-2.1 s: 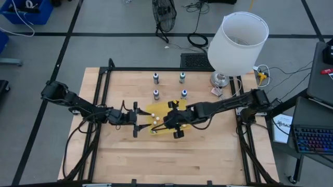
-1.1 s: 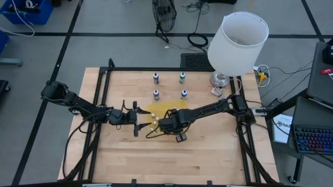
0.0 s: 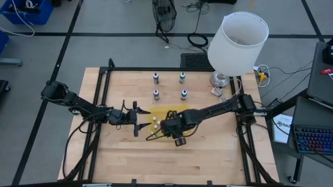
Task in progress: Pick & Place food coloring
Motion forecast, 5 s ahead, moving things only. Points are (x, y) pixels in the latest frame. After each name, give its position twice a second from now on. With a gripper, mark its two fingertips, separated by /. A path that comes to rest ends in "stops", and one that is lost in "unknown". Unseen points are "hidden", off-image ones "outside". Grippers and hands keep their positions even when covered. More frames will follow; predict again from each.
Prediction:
robot's left gripper: (152, 113)/(152, 123) (151, 103)/(154, 112) (152, 102)/(154, 110) (152, 102)/(154, 110) (152, 95)/(156, 103) (143, 63)/(149, 68) (151, 68)/(157, 72) (154, 76)/(159, 81) (155, 77)/(158, 80) (154, 76)/(156, 79) (157, 101)/(158, 107)
robot's right gripper: (172, 133)/(171, 129) (180, 125)/(179, 120) (203, 102)/(204, 97) (209, 106)/(209, 101) stops

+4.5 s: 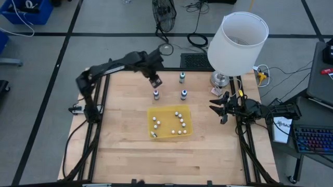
robot's left gripper: (154, 76)/(156, 79) (157, 101)/(158, 107) (161, 109)/(162, 114) (165, 111)/(166, 116) (165, 113)/(165, 118) (161, 101)/(164, 114) (147, 81)/(153, 90) (151, 84)/(155, 93) (154, 90)/(157, 98) (153, 89)/(155, 96) (157, 90)/(158, 94)

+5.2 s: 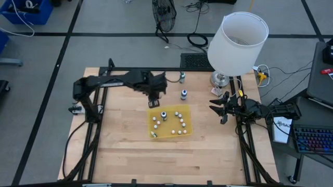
robot's left gripper: (156, 91)/(157, 96) (158, 119)/(157, 124) (162, 126)/(161, 131) (161, 128)/(161, 133) (163, 122)/(161, 136) (157, 114)/(154, 128) (136, 109)/(133, 123) (129, 106)/(127, 119) stops
robot's right gripper: (209, 106)/(210, 101) (209, 106)/(210, 101) (209, 106)/(210, 101) (209, 106)/(210, 101) (209, 106)/(210, 101) (209, 105)/(210, 101) (211, 103)/(211, 99) (213, 102)/(213, 98) (214, 101)/(214, 97) (192, 90)/(194, 86) (176, 75)/(181, 70)

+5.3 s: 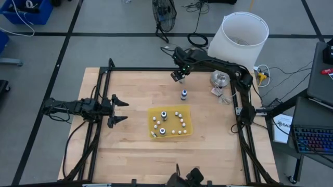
robot's right gripper: (177, 77)/(184, 73) (177, 79)/(183, 74) (176, 80)/(182, 75) (176, 79)/(182, 75) (176, 81)/(182, 76) (176, 80)/(181, 77) (173, 81)/(176, 79) (177, 101)/(178, 97) (182, 110)/(183, 107) (181, 113)/(182, 109) (181, 113)/(182, 110)

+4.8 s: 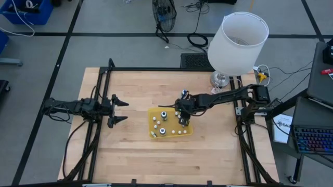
blue food coloring bottle: (184, 95) (184, 95) (184, 95) (184, 95) hidden hidden hidden hidden (167, 112) hidden hidden
robot's right gripper: (181, 114)/(182, 110) (180, 114)/(183, 107) (181, 100)/(185, 94) (184, 88)/(188, 82) (183, 94)/(187, 88) (181, 97)/(185, 91) (183, 96)/(185, 92) (179, 94)/(181, 90) (169, 112)/(170, 107) (174, 122)/(174, 118) (174, 127)/(174, 123)

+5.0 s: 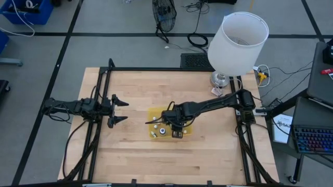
robot's right gripper: (174, 127)/(174, 123) (172, 129)/(174, 121) (186, 126)/(186, 120) (225, 101)/(223, 91) (217, 110)/(215, 100) (211, 120)/(208, 112) (207, 120)/(205, 112) stops

